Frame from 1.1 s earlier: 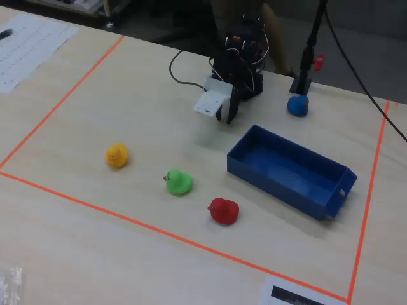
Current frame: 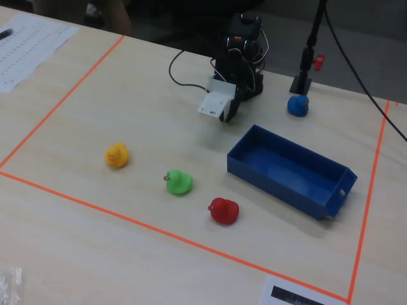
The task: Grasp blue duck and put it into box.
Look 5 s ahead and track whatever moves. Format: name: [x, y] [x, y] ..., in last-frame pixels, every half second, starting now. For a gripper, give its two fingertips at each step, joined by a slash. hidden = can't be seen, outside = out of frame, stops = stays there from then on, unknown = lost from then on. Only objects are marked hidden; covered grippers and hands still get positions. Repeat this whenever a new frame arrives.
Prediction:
blue rubber duck: [298, 105] [298, 105] [298, 105] [298, 105] [298, 105] [298, 105] [298, 105] [296, 104] [294, 102] [277, 142] [268, 165]
gripper: [223, 122]/[224, 122] [234, 93]/[245, 95] [267, 88]/[291, 88] [300, 85]/[322, 79] [300, 97]/[321, 91] [290, 102]/[310, 97] [287, 106]/[308, 102] [288, 111]/[303, 108] [287, 106]/[294, 106] [277, 149]/[283, 149] [260, 135]/[287, 137]

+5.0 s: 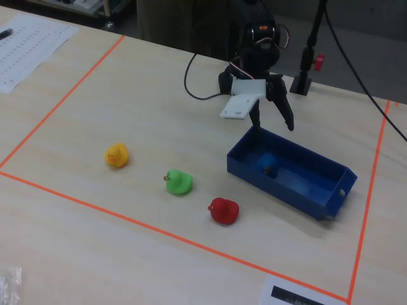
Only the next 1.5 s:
gripper: [260, 135]/[287, 137] [227, 115]/[227, 115] [226, 126]/[226, 126] [221, 122]/[222, 122]

